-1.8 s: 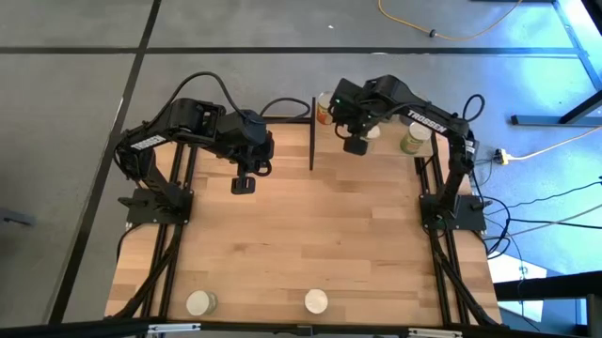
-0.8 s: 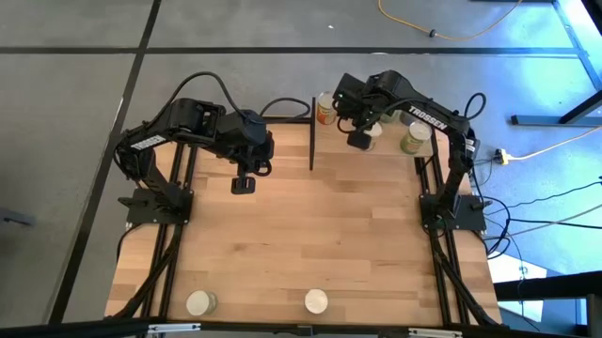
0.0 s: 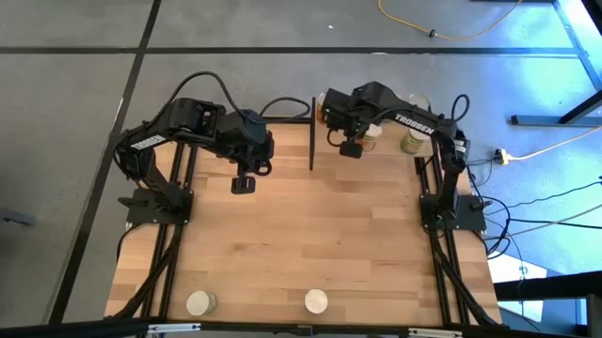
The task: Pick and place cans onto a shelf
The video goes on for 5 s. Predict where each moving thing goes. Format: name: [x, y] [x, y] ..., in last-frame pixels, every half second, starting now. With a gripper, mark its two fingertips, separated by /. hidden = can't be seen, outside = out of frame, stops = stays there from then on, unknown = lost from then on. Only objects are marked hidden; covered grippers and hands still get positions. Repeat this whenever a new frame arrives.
robot's right gripper: [352, 132]/[352, 132] [353, 132]/[353, 132] [353, 133]/[353, 133] [374, 146]/[374, 146] [355, 140]/[355, 140] [364, 140]/[364, 140] [359, 143]/[359, 143] [381, 120]/[381, 120] [384, 124]/[384, 124] [388, 126]/[388, 126] [394, 129]/[394, 129]

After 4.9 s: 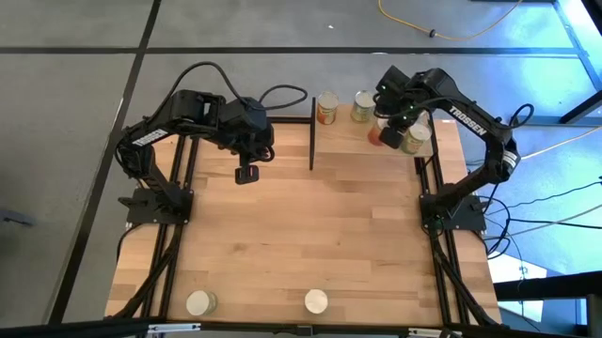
robot's left gripper: [267, 153]/[268, 156] [267, 153]/[268, 156] [267, 153]/[267, 156] [267, 153]/[268, 156] [267, 153]/[268, 156] [267, 153]/[267, 156] [267, 167]/[267, 170] [263, 218]/[263, 218] [277, 247]/[279, 251] [224, 266]/[223, 271] [197, 286]/[194, 291]
robot's right gripper: [393, 129]/[393, 129] [390, 122]/[390, 122] [383, 120]/[383, 120] [388, 125]/[388, 125] [389, 126]/[389, 126] [390, 127]/[390, 127] [395, 137]/[395, 137] [410, 142]/[410, 142] [417, 152]/[417, 152] stops

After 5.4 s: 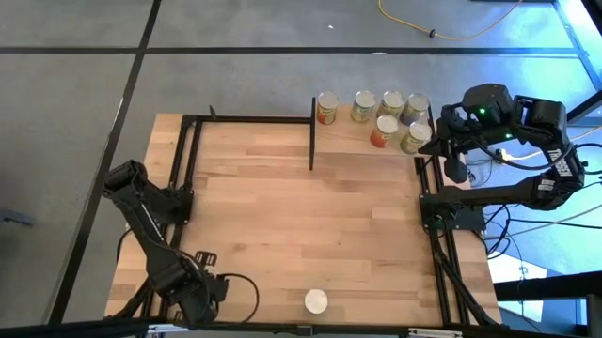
green-labelled can: hidden hidden hidden hidden hidden hidden [289, 245] hidden hidden hidden [304, 229]
robot's left gripper: [206, 291]/[204, 297] [205, 290]/[203, 295] [204, 290]/[203, 295] [203, 288]/[201, 293] [204, 288]/[204, 289] [213, 282]/[213, 282] [262, 255]/[262, 255] [294, 215]/[294, 215] [297, 211]/[297, 211] [295, 214]/[295, 214] [301, 217]/[302, 219]

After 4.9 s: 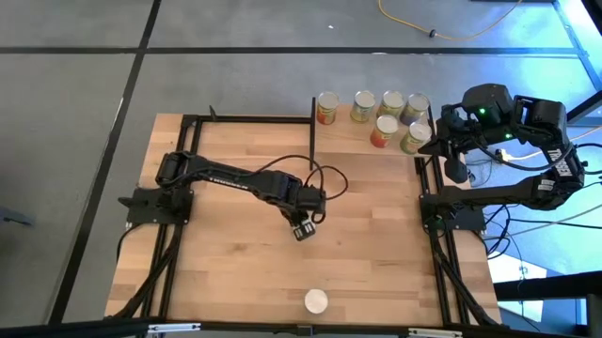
robot's left gripper: [301, 215]/[301, 217] [301, 217]/[302, 219] [290, 195]/[291, 198] [266, 201]/[267, 204] [247, 202]/[247, 205] [243, 202]/[243, 206] stops
robot's right gripper: [417, 152]/[417, 152] [415, 152]/[415, 151] [398, 157]/[398, 157] [361, 200]/[361, 199] [327, 214]/[326, 212] [321, 220]/[321, 219] [320, 223]/[318, 218] [318, 237]/[313, 231] [316, 238]/[310, 233] [312, 236]/[307, 232] [305, 231]/[305, 231]

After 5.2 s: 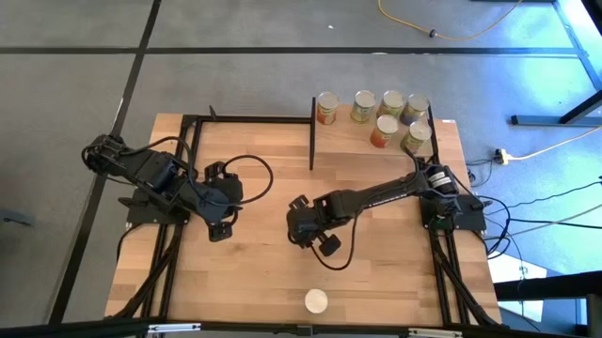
robot's left gripper: [242, 205]/[242, 209] [242, 205]/[242, 209] [242, 205]/[242, 208] [245, 196]/[245, 200] [248, 184]/[248, 188] [249, 177]/[250, 180] stops
robot's right gripper: [305, 230]/[305, 230] [306, 222]/[306, 222] [322, 202]/[322, 202] [340, 163]/[340, 163] [363, 144]/[363, 144] [359, 139]/[359, 139] [362, 134]/[362, 134] [362, 135]/[362, 135] [362, 135]/[362, 134] [361, 135]/[361, 133] [354, 140]/[354, 137]

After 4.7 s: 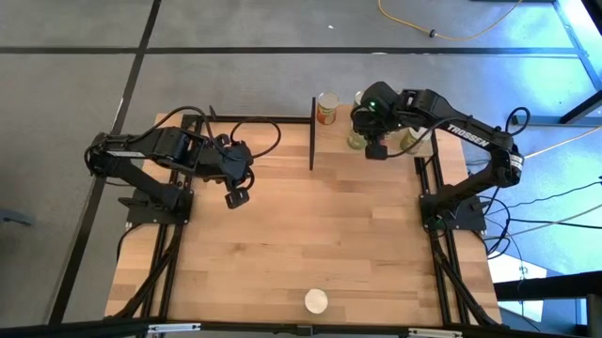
robot's left gripper: [249, 173]/[250, 176] [260, 187]/[260, 190] [277, 237]/[276, 240] [305, 274]/[304, 277] [305, 276]/[305, 278] [309, 268]/[309, 274] [315, 283]/[315, 289] [317, 283]/[318, 289] [317, 285]/[318, 290] stops
robot's right gripper: [359, 134]/[359, 131] [354, 152]/[354, 150] [361, 170]/[360, 167] [380, 187]/[378, 185] stops

